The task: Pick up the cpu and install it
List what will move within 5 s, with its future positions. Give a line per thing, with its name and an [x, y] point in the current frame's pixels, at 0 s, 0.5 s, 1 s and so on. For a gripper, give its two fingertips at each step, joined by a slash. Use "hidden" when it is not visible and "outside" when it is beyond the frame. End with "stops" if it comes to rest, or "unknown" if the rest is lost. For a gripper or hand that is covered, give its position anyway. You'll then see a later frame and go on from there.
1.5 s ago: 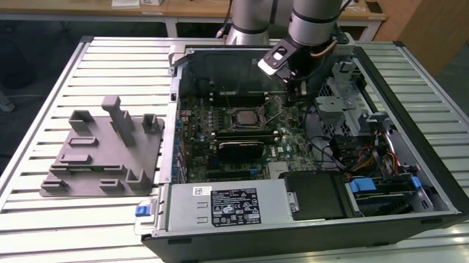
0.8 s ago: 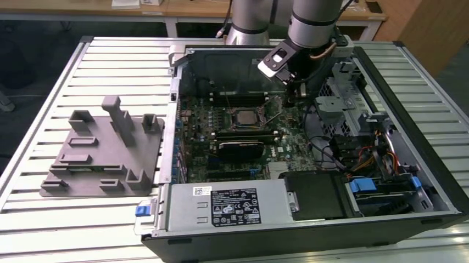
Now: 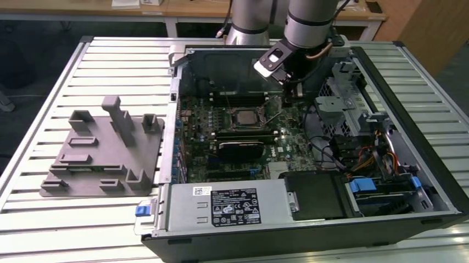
gripper: [284, 109]/[284, 109] [280, 109]/[280, 109] [274, 109]/[274, 109] [267, 109]/[267, 109] [261, 110]/[261, 109] [254, 110]/[254, 109] [248, 110]/[248, 110] [246, 112]/[246, 112] [246, 115]/[246, 114] stops

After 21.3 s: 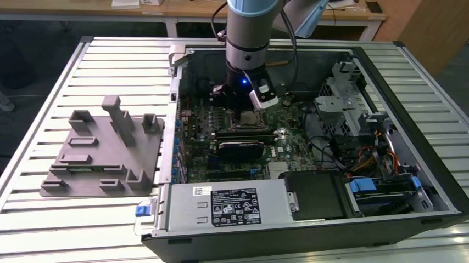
gripper: [238, 120]/[238, 120] [238, 120]/[238, 120] [238, 119]/[238, 119] [238, 119]/[238, 119] [238, 117]/[238, 117] [238, 115]/[238, 115] [239, 114]/[238, 114] [240, 114]/[240, 114] [243, 114]/[243, 114] [246, 114]/[246, 114] [249, 114]/[249, 114]

